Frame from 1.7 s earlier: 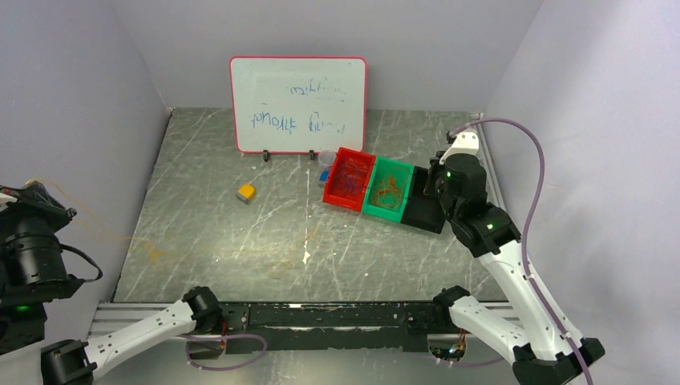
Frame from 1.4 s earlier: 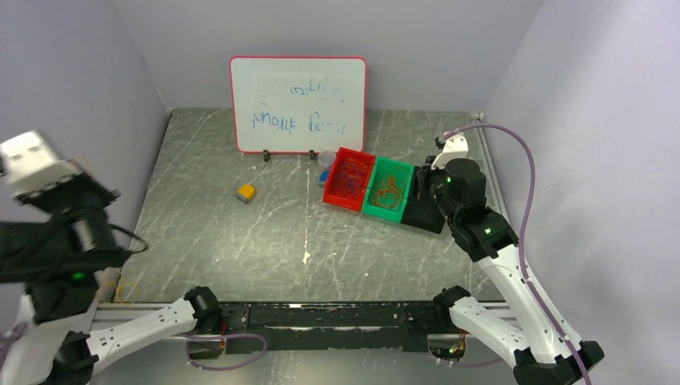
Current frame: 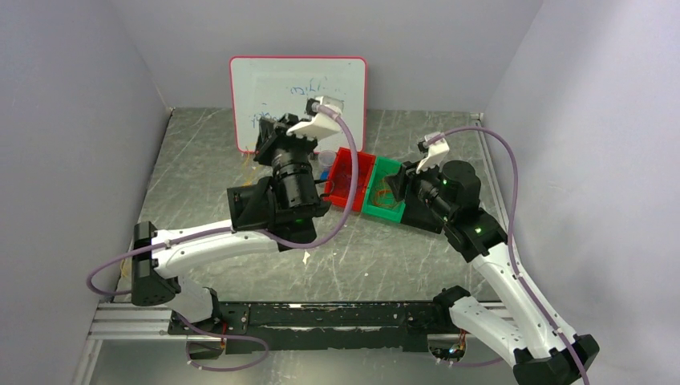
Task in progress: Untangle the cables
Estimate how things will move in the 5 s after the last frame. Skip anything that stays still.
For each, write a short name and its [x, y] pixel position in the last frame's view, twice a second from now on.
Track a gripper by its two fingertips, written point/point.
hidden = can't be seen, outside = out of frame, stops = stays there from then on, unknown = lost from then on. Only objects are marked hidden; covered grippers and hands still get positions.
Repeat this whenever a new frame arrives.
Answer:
yellow cable: [251, 163] [294, 153] [337, 144] [326, 141] [313, 138] [312, 143] [316, 149] [331, 161] [341, 166] [343, 172] [349, 182]
yellow cable: [248, 175] [284, 186] [321, 196] [314, 198] [307, 200] [307, 203] [314, 198] [330, 200] [341, 204] [349, 213] [346, 211]
robot's left gripper: [264, 115]/[264, 115] [284, 31]/[284, 31] [333, 79]/[333, 79] [292, 64]/[292, 64] [301, 69]/[301, 69] [307, 78]/[307, 78] [271, 105]/[271, 105] [238, 140]/[238, 140] [256, 167]/[279, 177] [249, 166]/[282, 185] [255, 167]/[284, 193]
robot's right gripper: [386, 176]/[398, 172] [392, 175]/[406, 170] [391, 177]/[407, 171] [367, 191]/[380, 178] [326, 197]/[334, 177] [310, 172]/[316, 160] [340, 154]/[340, 154] [370, 143]/[370, 143] [364, 136]/[364, 136] [366, 141]/[366, 141] [364, 152]/[365, 152]

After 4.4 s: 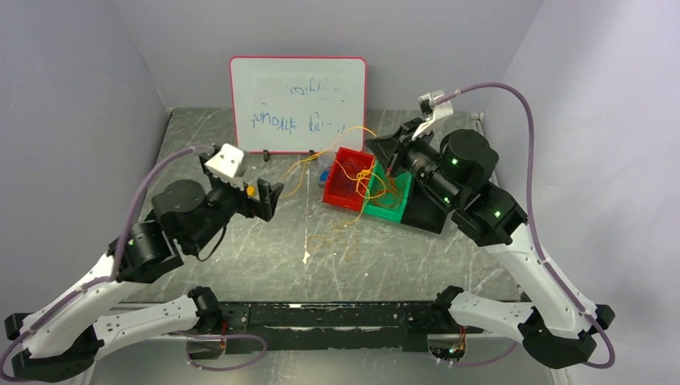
yellow cable: [342, 170] [348, 180] [348, 184] [343, 189] [340, 208] [339, 217] [339, 220] [331, 211] [329, 207] [317, 214] [308, 211]
yellow cable: [350, 214] [347, 211] [345, 210] [343, 212] [341, 226] [340, 232] [339, 235] [334, 233] [333, 231] [333, 236] [326, 239]
robot's left gripper: [249, 166]/[283, 183] [252, 166]/[281, 192] [298, 184]/[318, 209] [286, 184]/[303, 214] [274, 181]/[292, 211] [302, 189]/[317, 221] [322, 180]/[333, 205] [333, 186]/[333, 186] [331, 183]/[331, 183] [316, 184]/[316, 184] [308, 178]/[308, 178]
robot's right gripper: [368, 139]/[368, 139] [365, 152]/[365, 152] [354, 148]/[354, 148] [345, 157]/[345, 157] [338, 187]/[338, 187] [337, 188]/[337, 188] [334, 196]/[334, 196] [331, 198]/[332, 194] [327, 185]/[327, 185] [329, 203]/[329, 203] [331, 210]/[332, 208]

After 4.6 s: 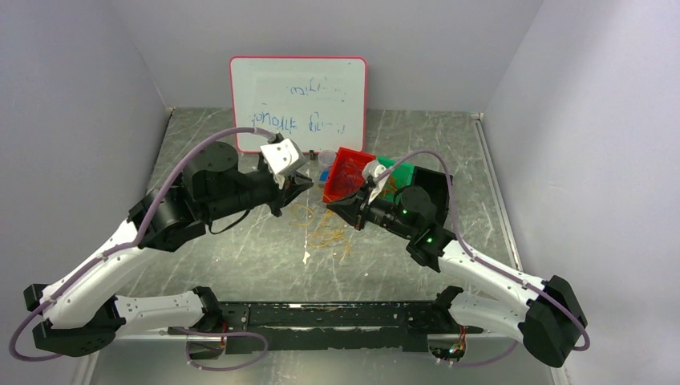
yellow cable: [315, 216] [306, 209] [298, 203] [291, 199] [292, 199] [294, 199] [289, 194] [284, 188] [279, 184] [274, 200] [285, 199]
yellow cable: [333, 237] [325, 239] [317, 241] [312, 244] [313, 244] [314, 245] [317, 248] [321, 251] stops
robot's left gripper: [313, 182]/[313, 182] [306, 167]/[306, 167] [290, 138]/[290, 138] [297, 140]/[297, 140] [299, 140]/[299, 140] [300, 141]/[300, 141] [294, 139]/[294, 139] [265, 110]/[265, 110] [279, 122]/[279, 122] [294, 140]/[294, 140] [297, 142]/[297, 142]
robot's right gripper: [329, 204]/[330, 203] [334, 217]/[336, 215] [343, 233]/[345, 231] [333, 214]/[341, 204] [316, 226]/[323, 215] [300, 237]/[306, 228] [319, 233]/[319, 233] [347, 250]/[347, 250] [345, 245]/[347, 244] [343, 234]/[353, 227] [336, 234]/[352, 221]

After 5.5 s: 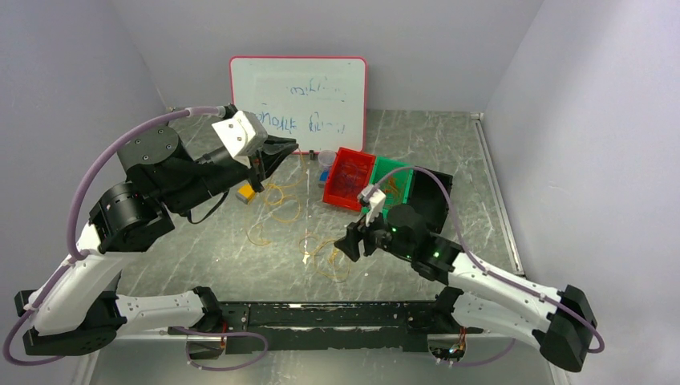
yellow cable: [273, 205] [284, 205] [289, 207] [297, 207] [299, 208] [307, 200] [316, 191] [340, 178] [390, 177] [419, 177] [423, 185]
robot's left gripper: [299, 144]/[299, 144] [300, 146]/[300, 146] [308, 152]/[308, 152] [317, 156]/[317, 156] [323, 158]/[323, 158] [322, 161]/[322, 161] [302, 156]/[307, 165] [289, 155]/[305, 177] [299, 173]/[316, 192] [305, 199]/[322, 214] [313, 209]/[327, 223]
robot's right gripper: [335, 242]/[350, 228] [323, 221]/[337, 204] [316, 209]/[327, 189] [310, 207]/[320, 183] [296, 199]/[304, 177] [296, 189]/[297, 187] [310, 175]/[310, 175] [347, 152]/[347, 152] [410, 144]/[410, 144] [449, 147]/[449, 147] [455, 153]/[455, 153]

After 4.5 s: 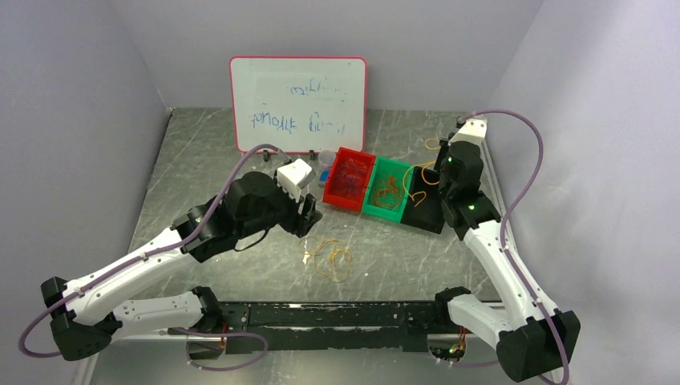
yellow cable: [421, 177] [423, 186] [425, 195] [425, 197] stops
robot's left gripper: [306, 200]/[322, 215] [313, 210]/[328, 223] [313, 213]/[327, 226] [313, 214]/[327, 227] [314, 216]/[327, 228] [314, 216]/[327, 228] [314, 217]/[327, 228] [314, 222]/[327, 233] [314, 228]/[330, 240] [321, 235]/[336, 246] [329, 246]/[341, 255]
robot's right gripper: [451, 146]/[451, 146] [453, 157]/[453, 157] [454, 173]/[454, 173] [462, 175]/[462, 175] [444, 176]/[444, 176] [433, 188]/[434, 189] [429, 185]/[445, 189] [428, 182]/[441, 186] [425, 200]/[428, 201] [425, 198]/[427, 198] [422, 178]/[431, 180]

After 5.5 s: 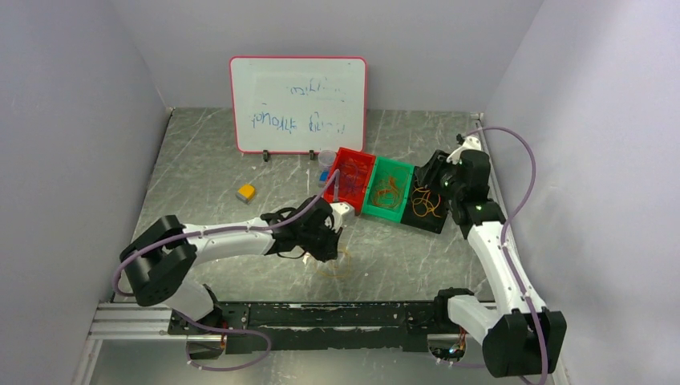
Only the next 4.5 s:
yellow cable: [333, 258] [336, 230] [331, 210] [330, 204] [336, 195] [333, 192] [330, 189] [333, 195] [356, 192] [391, 187]
robot's left gripper: [336, 256]/[336, 256] [330, 226]/[330, 226] [320, 206]/[320, 206] [319, 206]/[319, 206] [293, 195]/[293, 195] [236, 181]/[236, 181] [241, 190]/[241, 190] [283, 185]/[283, 185] [309, 190]/[309, 190] [330, 206]/[336, 214]
robot's right gripper: [417, 171]/[429, 174] [396, 174]/[413, 172] [348, 199]/[360, 187] [330, 209]/[339, 200] [358, 188]/[358, 188] [389, 185]/[389, 185] [395, 176]/[395, 176] [365, 177]/[365, 177] [383, 174]/[383, 174] [440, 138]/[440, 138]

